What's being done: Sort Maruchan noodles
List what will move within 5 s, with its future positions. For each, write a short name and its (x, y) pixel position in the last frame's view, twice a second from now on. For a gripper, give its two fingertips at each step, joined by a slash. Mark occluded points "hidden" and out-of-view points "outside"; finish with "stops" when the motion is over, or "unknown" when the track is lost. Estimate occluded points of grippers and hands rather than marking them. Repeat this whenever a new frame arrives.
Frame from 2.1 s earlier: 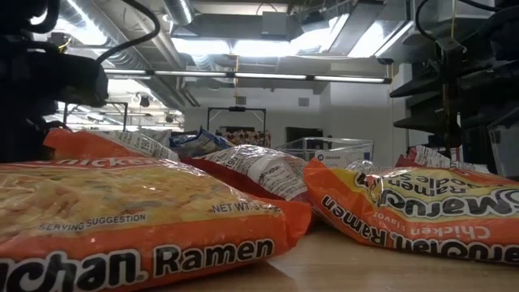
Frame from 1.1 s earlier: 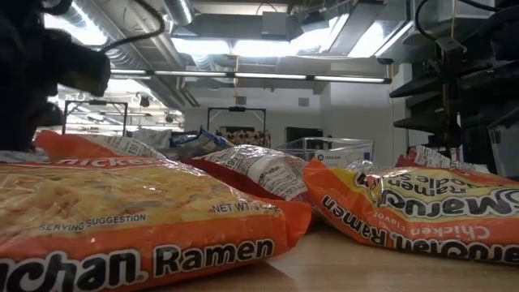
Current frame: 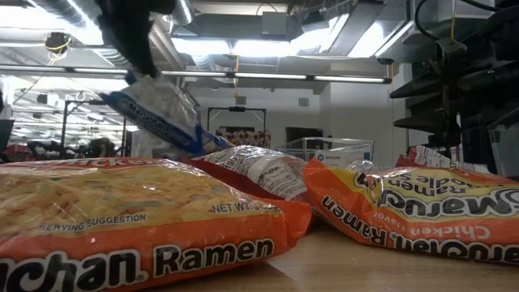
blue ramen packet: (154, 115) (174, 108) (176, 106) (177, 113) (181, 121) (185, 128) (185, 133) (189, 133) (190, 144) (189, 144) (182, 144)
robot's left gripper: (153, 79)/(153, 79) (179, 74)/(179, 74) (172, 79)/(172, 79) (171, 89)/(171, 89) (175, 94)/(175, 94) (191, 104)/(191, 104) (188, 110)/(188, 110) (194, 112)/(194, 112) (195, 127)/(197, 125) (185, 126)/(188, 124) (167, 135)/(167, 134)

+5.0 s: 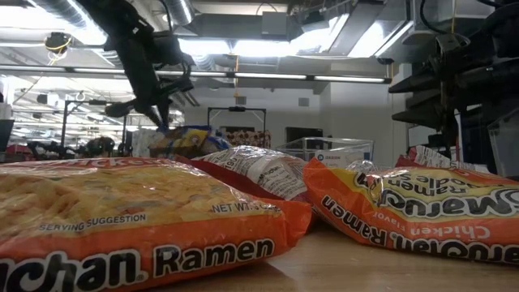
blue ramen packet: (182, 144) (174, 144) (171, 145) (171, 145) (170, 146) stops
robot's left gripper: (167, 135)/(167, 134) (155, 139)/(156, 139) (148, 137)/(155, 136) (143, 144)/(148, 144) (144, 159)/(148, 159) (146, 146)/(151, 145) (159, 124)/(169, 121) (188, 111)/(196, 107) (180, 144)/(190, 143) (185, 143)/(195, 140) (193, 91)/(201, 84)

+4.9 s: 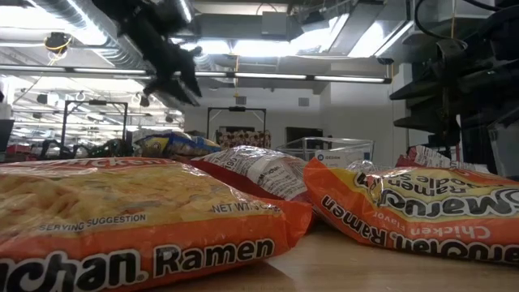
robot's left gripper: (192, 104)/(201, 98) (192, 51)/(197, 40) outside outside (208, 40)/(208, 21) (124, 121)/(119, 105) (96, 142)/(77, 119) (91, 185)/(64, 177) (92, 198)/(77, 194) (96, 195)/(96, 195) (128, 152)/(128, 152)
robot's right gripper: (390, 103)/(395, 126) (376, 90)/(380, 107) (369, 95)/(371, 111) (389, 122)/(388, 135) (396, 138)/(392, 150) (394, 138)/(391, 150) (386, 133)/(384, 147) (385, 132)/(384, 147) (385, 133)/(384, 147) (384, 134)/(384, 147) (381, 128)/(382, 144)

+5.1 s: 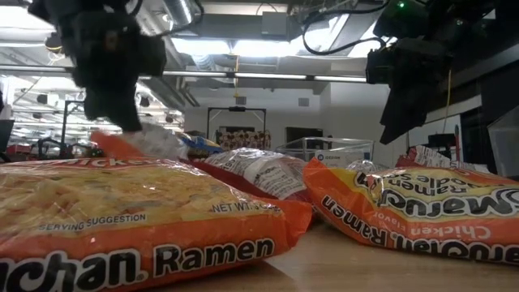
orange ramen packet: (141, 148) (178, 129) (216, 109) (253, 90) (277, 89) (296, 123) (301, 148) (300, 150) (300, 153) (303, 162) (303, 162)
robot's left gripper: (138, 136)/(138, 136) (173, 90)/(173, 90) (219, 75)/(219, 75) (243, 64)/(243, 64) (275, 54)/(275, 54) (298, 97)/(298, 97) (297, 125)/(297, 125) (290, 132)/(290, 132) (292, 128)/(297, 126) (305, 133)/(311, 128) (277, 45)/(281, 39)
robot's right gripper: (381, 127)/(382, 143) (351, 78)/(351, 97) (334, 38)/(338, 54) (352, 65)/(367, 62) (360, 93)/(376, 90) (367, 98)/(385, 95) (367, 99)/(384, 95) (368, 99)/(384, 95) (367, 99)/(383, 96) (357, 97)/(370, 94) (322, 123)/(330, 122)

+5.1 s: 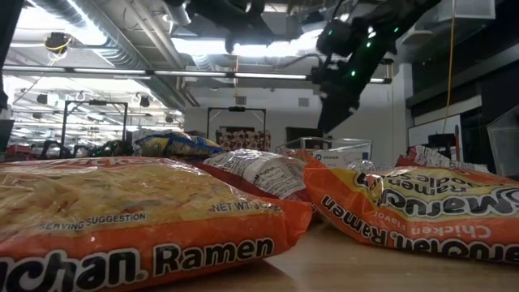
robot's left gripper: (271, 43)/(275, 38) (262, 52)/(267, 48) (261, 54)/(265, 49) (259, 54)/(264, 50) (258, 56)/(260, 50) (194, 76)/(186, 59) (212, 144)/(201, 134) (213, 176)/(205, 172) (204, 199)/(201, 197) (207, 196)/(207, 196) (248, 120)/(248, 119)
robot's right gripper: (318, 134)/(325, 134) (309, 143)/(311, 140) (306, 160)/(308, 155) (306, 161)/(308, 157) (315, 98)/(315, 98) (339, 84)/(339, 89) (345, 90)/(344, 97) (345, 90)/(344, 97) (346, 91)/(345, 98) (346, 88)/(346, 96) (354, 54)/(354, 67)

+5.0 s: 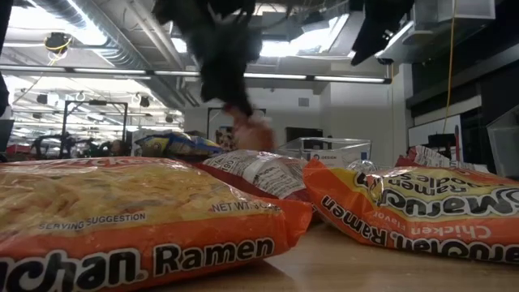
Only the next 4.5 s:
red and yellow ramen packet: (251, 136) (306, 79) (361, 47) (417, 16) (468, 23) (507, 41) (507, 64) (504, 80) hidden hidden
robot's left gripper: (248, 120)/(248, 119) (297, 49)/(297, 49) outside outside outside outside outside outside (495, 67)/(517, 43) (411, 144)/(428, 127)
robot's right gripper: (354, 54)/(354, 67) (376, 6)/(379, 31) outside/(403, 14) outside/(410, 10) outside/(423, 14) outside/(434, 9) outside/(434, 9) outside/(434, 9) outside/(442, 16) (452, 2)/(452, 25)

